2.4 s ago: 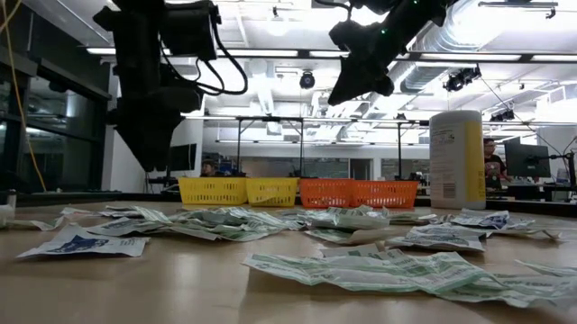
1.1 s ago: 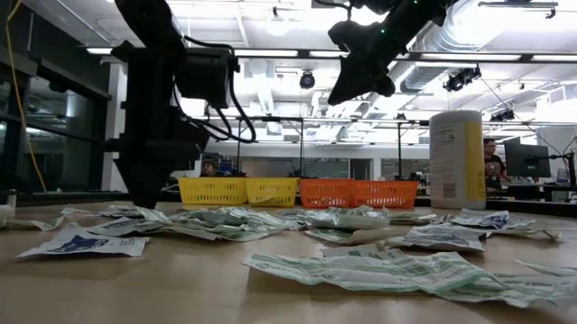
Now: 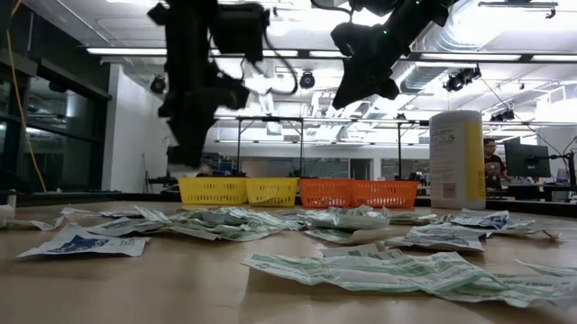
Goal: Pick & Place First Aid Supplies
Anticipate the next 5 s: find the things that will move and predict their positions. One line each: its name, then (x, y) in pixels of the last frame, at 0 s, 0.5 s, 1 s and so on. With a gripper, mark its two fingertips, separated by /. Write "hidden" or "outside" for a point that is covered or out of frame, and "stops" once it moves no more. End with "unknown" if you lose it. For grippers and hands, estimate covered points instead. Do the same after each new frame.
blue and white wipe packet: (184, 169) (222, 143) (256, 128) (269, 146) (271, 171) (270, 184) (270, 192) stops
robot's left gripper: (197, 164)/(197, 164) (236, 131)/(236, 131) (260, 128)/(260, 128) (273, 141)/(273, 141) (273, 164)/(274, 164) (272, 165)/(276, 163) (262, 162)/(271, 159) (242, 163)/(249, 162) (220, 132)/(225, 133) (186, 136)/(192, 132) (182, 113)/(183, 102)
robot's right gripper: (333, 106)/(334, 107) (333, 105)/(333, 106) (333, 105)/(333, 106) (336, 109)/(336, 110) (341, 115)/(341, 115) (341, 116)/(342, 116) (343, 118)/(344, 118) (350, 122)/(351, 122) (360, 125)/(361, 126) (358, 128)/(359, 129) (345, 159)/(351, 164)

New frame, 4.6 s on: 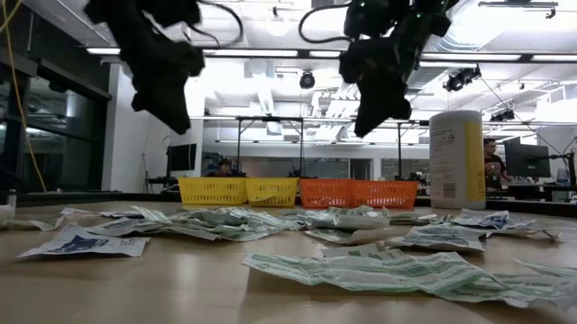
green and white bandage packet: (348, 214) (348, 214) (348, 214) (348, 214) (348, 214) (351, 209) (363, 185) (376, 160) (377, 159) (373, 173) (375, 188)
robot's left gripper: (185, 131)/(190, 126) (177, 116)/(178, 105) (158, 142)/(158, 132) (160, 136)/(160, 125) (151, 126)/(149, 116) (152, 110)/(148, 98) (142, 113)/(135, 98) (149, 115)/(143, 106) (152, 116)/(148, 111) stops
robot's right gripper: (357, 134)/(358, 136) (342, 166)/(348, 171) (341, 200)/(345, 201) (340, 215)/(343, 215) (346, 220)/(347, 220) (352, 211)/(352, 211) (365, 169)/(365, 169) (387, 146)/(387, 146) (391, 144)/(391, 144) (385, 166)/(385, 166) (375, 166)/(382, 167)

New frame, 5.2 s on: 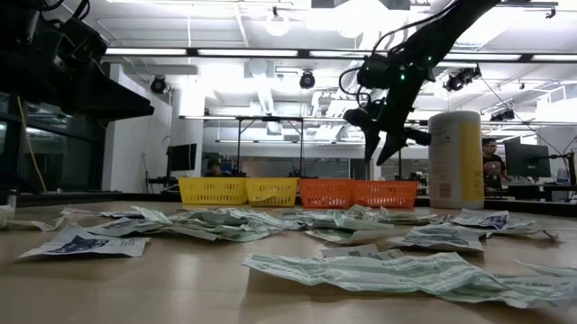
green and white bandage packet: (405, 218) (405, 218) (405, 218) (405, 218) (405, 218) (405, 218) (405, 218) (404, 218) (404, 218) (403, 218) (396, 192)
robot's right gripper: (365, 161)/(375, 164) (368, 131)/(378, 135) (366, 119)/(375, 125) (382, 143)/(386, 146) (378, 176)/(379, 178) (400, 204)/(405, 209) (413, 213)/(412, 213) (410, 208)/(408, 208) (409, 230)/(409, 228) (413, 232)/(413, 231) (417, 188)/(417, 188)

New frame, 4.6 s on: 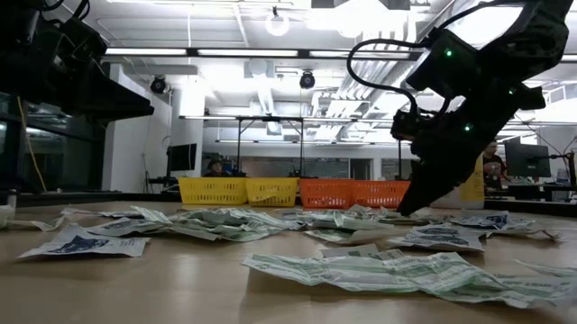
green and white bandage packet: (403, 218) (395, 188) (388, 159) (379, 142) (371, 173) (371, 176) hidden hidden hidden hidden hidden
robot's right gripper: (414, 230)/(414, 230) (413, 178)/(413, 178) (390, 121)/(390, 121) (384, 134)/(384, 134) (373, 161)/(373, 160) (374, 165)/(375, 164) (368, 147)/(376, 146) (351, 130)/(359, 135) (408, 136)/(413, 145) (472, 154)/(484, 162) (482, 155)/(498, 163)

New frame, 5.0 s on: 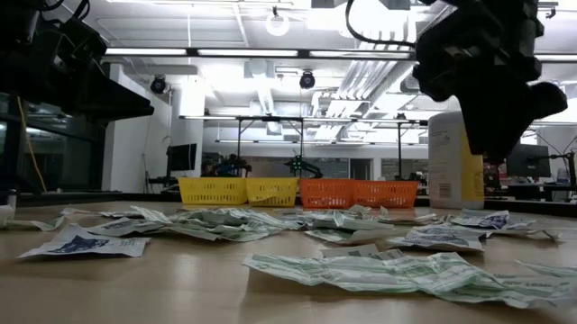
blue and white wipe packet: (482, 220) (482, 220) (481, 220) (479, 220) (457, 196) (421, 155) (386, 128) (355, 118) (334, 120) (325, 156) (329, 176)
robot's right gripper: (482, 155)/(498, 163) (494, 173)/(513, 185) (496, 198)/(516, 209) (485, 219)/(506, 229) (497, 225)/(501, 227) (463, 170)/(463, 170) (389, 130)/(389, 130) (365, 120)/(365, 120) (340, 121)/(340, 121) (324, 153)/(324, 153) (328, 169)/(328, 169)

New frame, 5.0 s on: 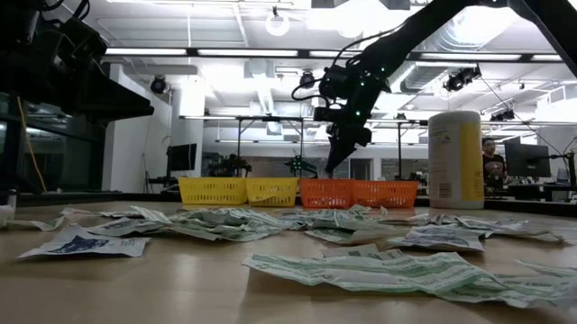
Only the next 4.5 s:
green and white bandage packet: (347, 213) (347, 213) (347, 213) (347, 213) (347, 213) (347, 213) (347, 213) (347, 213) (349, 204) (302, 160)
robot's right gripper: (328, 169)/(328, 169) (328, 169)/(329, 168) (335, 161)/(344, 166) (330, 163)/(345, 166) (323, 184)/(339, 186) (322, 199)/(344, 199) (328, 215)/(351, 214) (344, 222)/(355, 221) (347, 209)/(347, 209) (299, 160)/(299, 160)

